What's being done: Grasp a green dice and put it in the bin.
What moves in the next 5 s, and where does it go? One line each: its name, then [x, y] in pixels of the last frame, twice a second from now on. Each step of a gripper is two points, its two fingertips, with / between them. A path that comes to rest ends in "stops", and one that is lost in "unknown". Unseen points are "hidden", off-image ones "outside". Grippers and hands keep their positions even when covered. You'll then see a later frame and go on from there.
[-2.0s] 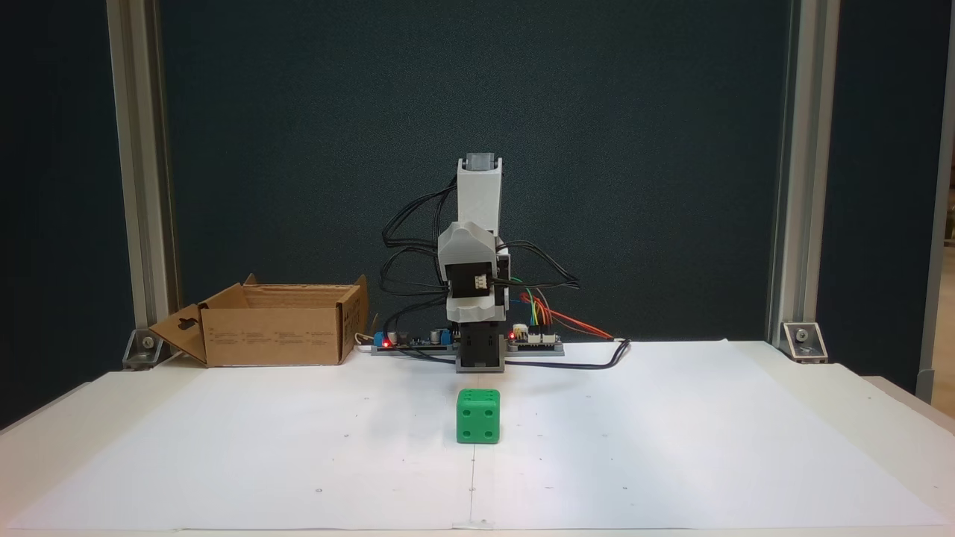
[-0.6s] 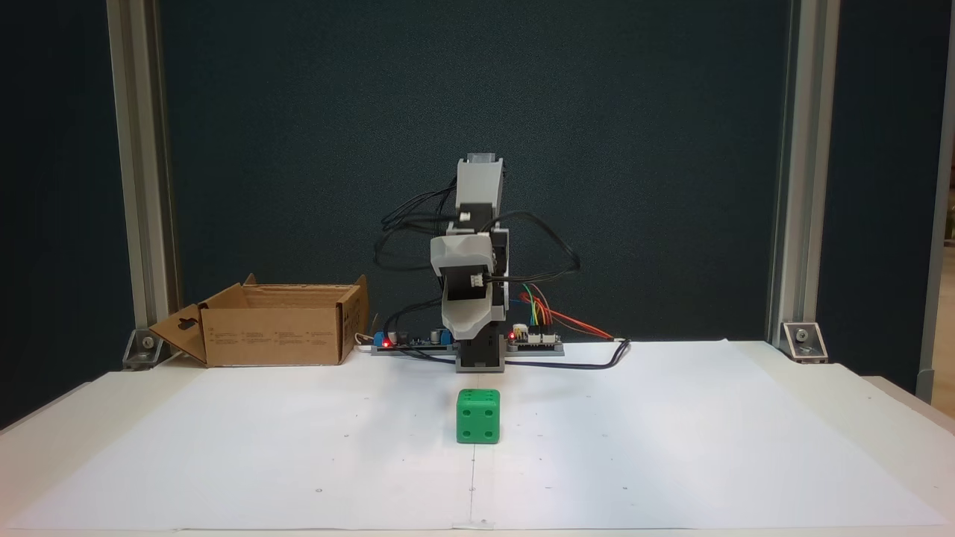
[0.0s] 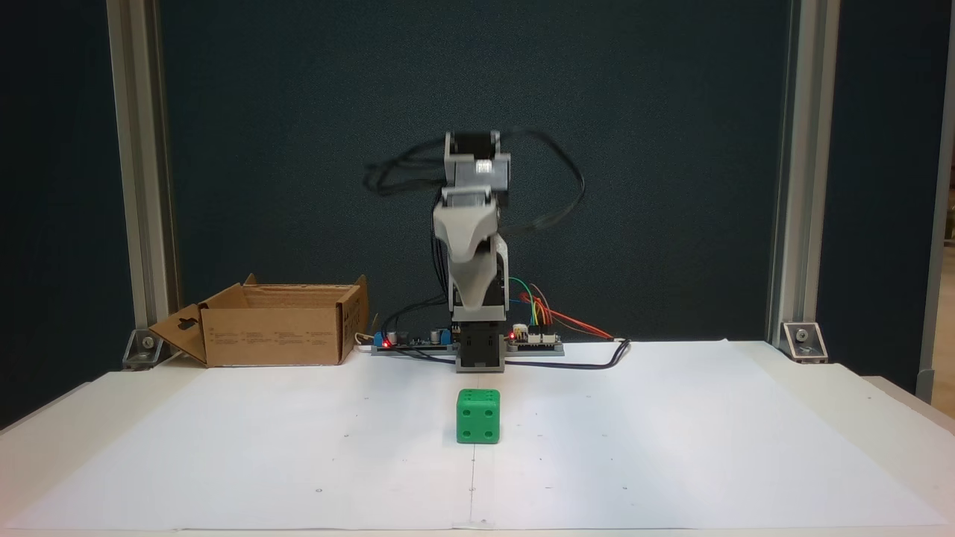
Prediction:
gripper: [462, 275]/[474, 306] [473, 323]/[482, 314] [477, 348]/[485, 336] [477, 356]/[485, 345] [478, 385]/[486, 369] [478, 396]/[486, 376] [479, 402]/[487, 380] [481, 414]/[488, 388] [481, 434]/[488, 404] [474, 439]/[487, 409] [473, 452]/[487, 419]

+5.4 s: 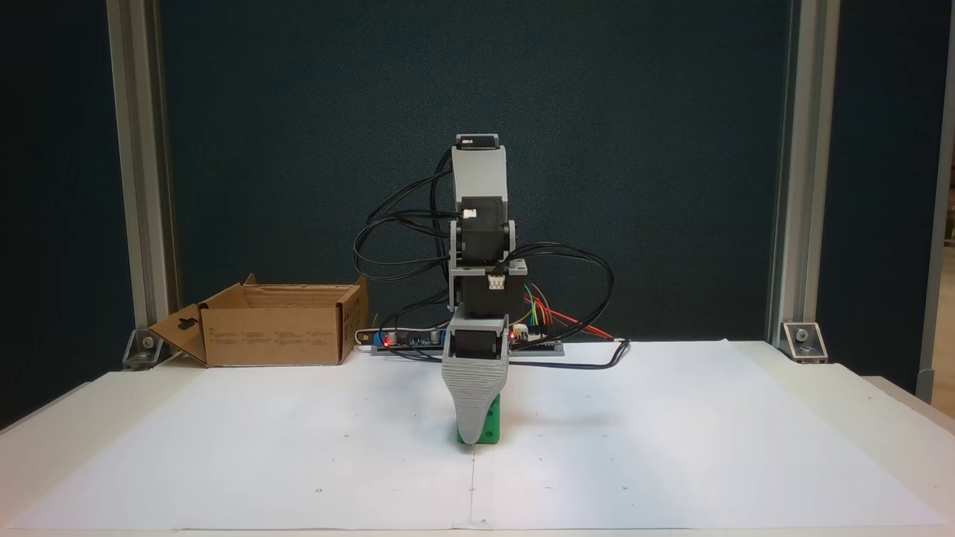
green dice: [477, 416] [477, 416] [477, 416] [477, 416] [473, 378] [467, 330] [461, 283] [358, 266] [274, 254] [281, 279] hidden
gripper: [472, 453]/[486, 420] [473, 455]/[482, 422] [473, 456]/[482, 424] [474, 454]/[482, 426] [472, 453]/[480, 426] [474, 436]/[479, 420] [456, 305]/[464, 298] [335, 293]/[360, 289] [253, 250]/[277, 259] [263, 289]/[287, 293] [248, 282]/[285, 289]

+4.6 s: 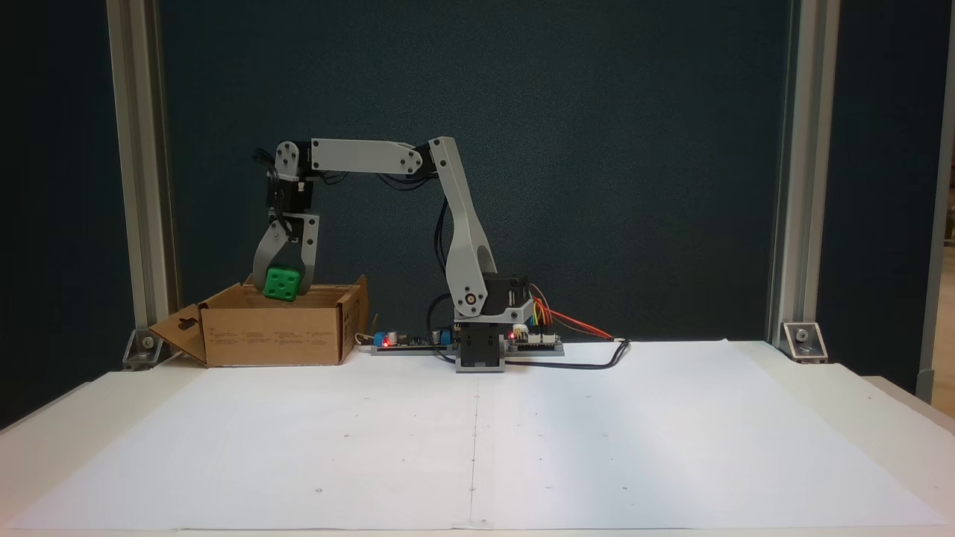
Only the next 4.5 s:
gripper: [262, 290]/[285, 293] [233, 260]/[278, 273] [239, 154]/[291, 199] [466, 263]/[476, 296] [443, 299]/[457, 342] [453, 252]/[463, 312] [457, 205]/[465, 269] [460, 231]/[468, 292] [460, 233]/[468, 294] [461, 244]/[469, 304]

